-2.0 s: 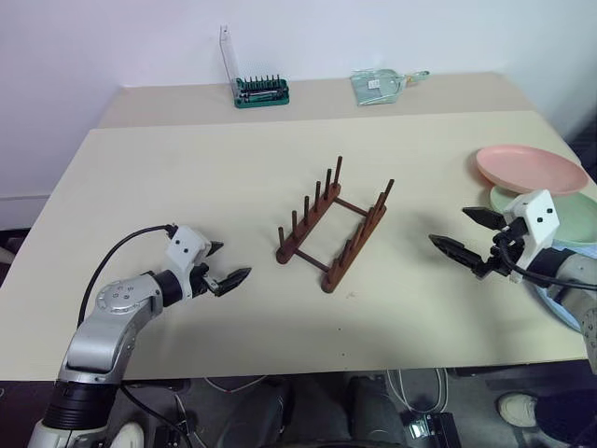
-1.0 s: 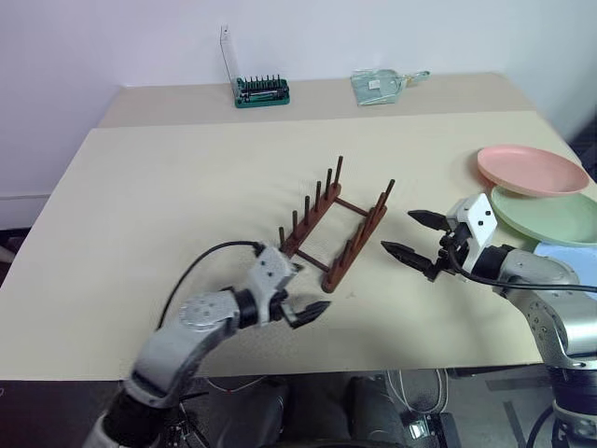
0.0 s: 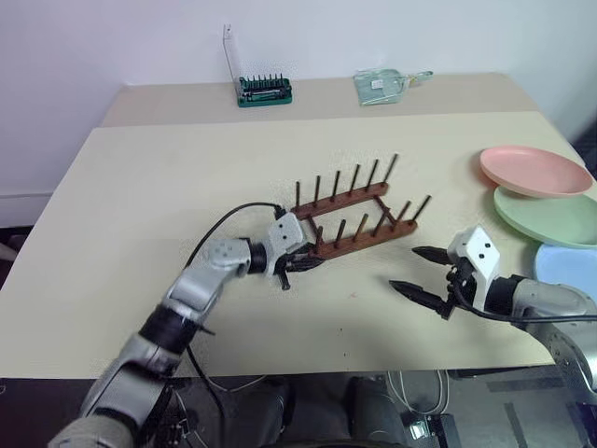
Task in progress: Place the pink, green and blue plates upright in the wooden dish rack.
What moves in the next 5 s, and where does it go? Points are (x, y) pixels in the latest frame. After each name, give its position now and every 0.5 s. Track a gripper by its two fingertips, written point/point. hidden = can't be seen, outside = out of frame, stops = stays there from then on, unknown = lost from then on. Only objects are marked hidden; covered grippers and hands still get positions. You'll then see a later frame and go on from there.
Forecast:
wooden dish rack: (358, 214) (375, 217) (379, 217) (375, 203) (372, 190) (370, 189) (365, 187) stops
pink plate: (535, 171) (532, 170) (532, 170) (528, 170) (528, 170) (525, 166) (525, 153) (534, 117) (440, 71) (431, 93) (422, 83)
green plate: (553, 216) (550, 214) (549, 214) (547, 213) (546, 213) (544, 210) (536, 205) (530, 206) (535, 209) stops
blue plate: (592, 288) (590, 287) (590, 287) (587, 286) (587, 286) (584, 283) stops
left gripper: (326, 260)/(316, 245) (333, 260)/(328, 238) (336, 273)/(334, 257) (343, 251)/(337, 241) (348, 242)/(343, 233) (359, 257)/(356, 245) (359, 254)/(355, 243) (350, 250)/(346, 239) (327, 233)/(323, 223) stops
right gripper: (388, 281)/(411, 249) (395, 289)/(423, 259) (412, 274)/(425, 260) (413, 240)/(420, 235) (445, 208)/(458, 201) (499, 185)/(516, 175) (518, 187)/(524, 175) (545, 167)/(552, 155) (446, 108)/(455, 100) (448, 102)/(455, 96) (444, 73)/(451, 71)

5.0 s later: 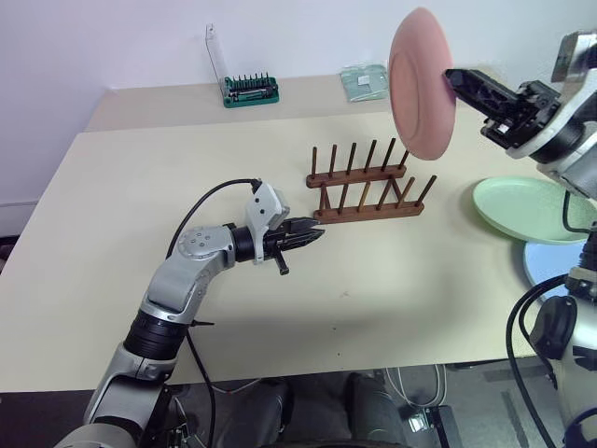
pink plate: (422, 83) (424, 117) (422, 148) (409, 145) (414, 146) (412, 146) (414, 146) (415, 145) (419, 145) stops
green plate: (535, 209) (535, 209) (532, 208) (518, 202) (531, 194) (548, 141) (430, 43) (376, 76) (381, 129) (377, 148) (376, 150)
blue plate: (582, 281) (582, 281) (579, 279) (568, 271) (574, 273) (574, 264) stops
left gripper: (326, 231)/(320, 221) (332, 237)/(327, 227) (335, 242)/(330, 232) (345, 261)/(341, 250) (354, 263)/(351, 251) (352, 263)/(348, 251) (326, 252)/(322, 241) (314, 241)/(309, 231) (317, 242)/(311, 232) (319, 243)/(315, 232) (333, 257)/(329, 246)
right gripper: (444, 73)/(451, 71) (446, 100)/(453, 98) (459, 125)/(473, 119) (492, 224)/(520, 198) (501, 225)/(513, 209) (524, 162)/(536, 148) (460, 31)/(472, 25) (382, 51)/(396, 49) (382, 103)/(392, 101) (382, 103)/(407, 94) (492, 222)/(534, 197)

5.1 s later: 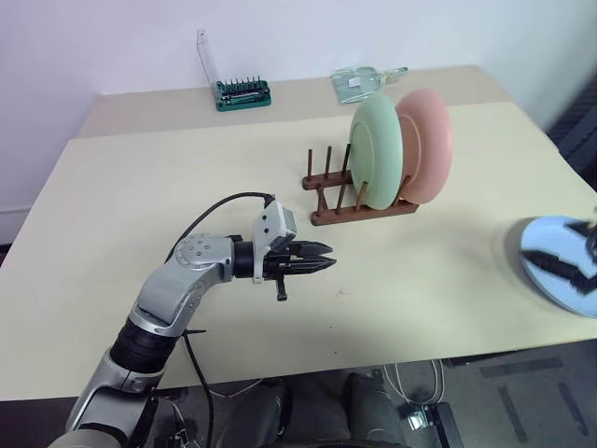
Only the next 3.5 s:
pink plate: (422, 147) (416, 146) (415, 145) (417, 146) (410, 145) stops
green plate: (376, 150) (372, 150) (371, 150) (372, 150) (367, 150) stops
blue plate: (576, 266) (571, 258) (578, 188) (425, 37) (323, 72) (328, 117) (325, 134) (322, 151)
left gripper: (337, 260)/(333, 249) (344, 264)/(340, 252) (344, 264)/(340, 253) (321, 249)/(317, 238) (305, 243)/(301, 233) stops
right gripper: (520, 252)/(564, 224) (524, 261)/(557, 243) (541, 205)/(556, 194) (413, 43)/(423, 38) (321, 40)/(331, 38) (326, 70)/(337, 67) (323, 77)/(336, 74) (320, 84)/(334, 81)

